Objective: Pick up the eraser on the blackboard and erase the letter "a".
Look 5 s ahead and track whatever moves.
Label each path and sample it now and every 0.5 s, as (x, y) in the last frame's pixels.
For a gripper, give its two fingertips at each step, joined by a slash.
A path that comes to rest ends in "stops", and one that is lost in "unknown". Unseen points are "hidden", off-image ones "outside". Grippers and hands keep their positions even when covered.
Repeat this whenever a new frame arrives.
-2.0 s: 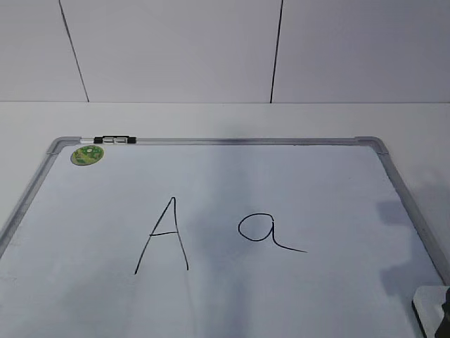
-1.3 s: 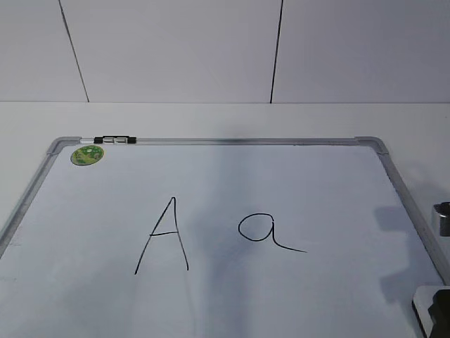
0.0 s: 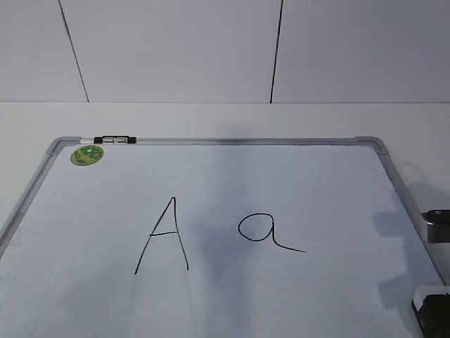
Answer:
white board eraser: (446, 328) (446, 328) (445, 328) (447, 326) (448, 301) (444, 269) (436, 264) stops
robot's left gripper: outside outside outside outside outside outside outside outside outside outside/(4, 204) (6, 197)/(28, 197)
robot's right gripper: outside outside outside outside outside (423, 270)/outside (416, 270)/outside (417, 271)/outside (423, 271)/outside stops

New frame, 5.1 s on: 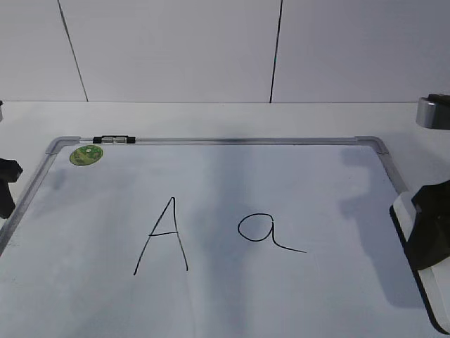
white board eraser: (437, 262) (435, 261) (407, 250) (379, 239) (350, 227) (302, 232) (286, 235) (271, 239) (268, 243) (265, 247) (263, 251)
robot's left gripper: (10, 201)/(30, 201) (18, 207)/(35, 207) (30, 212)/(34, 212) stops
robot's right gripper: (421, 271)/outside (421, 271)/outside (421, 271)/outside (418, 256)/outside (327, 234)/(368, 217) (260, 234)/(296, 215) (246, 243)/(278, 225) (246, 244)/(278, 225) (245, 246)/(277, 227) (226, 265)/(255, 238) (263, 237)/(292, 216)

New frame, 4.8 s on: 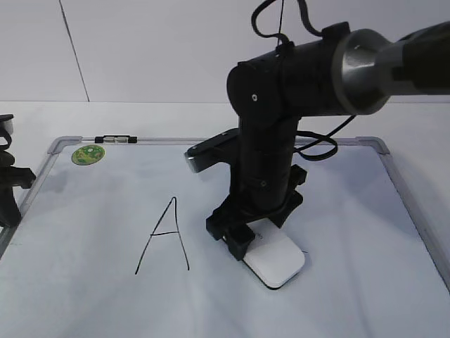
white board eraser: (264, 250) (262, 251) (260, 253) (295, 223) (335, 183) (384, 174) (415, 218) (418, 220) (411, 228) stops
robot's right gripper: (237, 256)/(266, 230) (288, 222)/(318, 204) (234, 258)/(262, 230) (272, 228)/(301, 208) (319, 191)/(352, 172) (364, 174)/(403, 160) (391, 224)/(433, 217) (395, 223)/(439, 219) (387, 235)/(429, 231) (382, 223)/(429, 220) (410, 156)/outside

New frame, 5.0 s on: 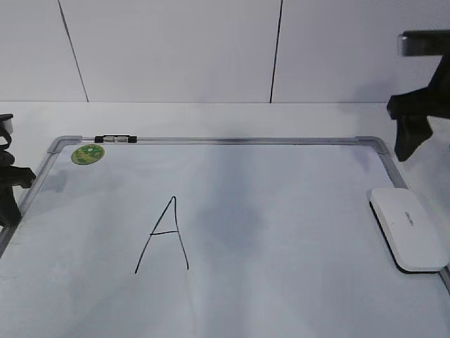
robot's left gripper: (33, 211)/(34, 211) (13, 205)/(45, 206) outside/(13, 132) outside outside outside outside outside outside outside outside
robot's right gripper: (406, 162)/outside (430, 131)/outside (438, 125)/outside outside outside outside outside outside outside outside outside

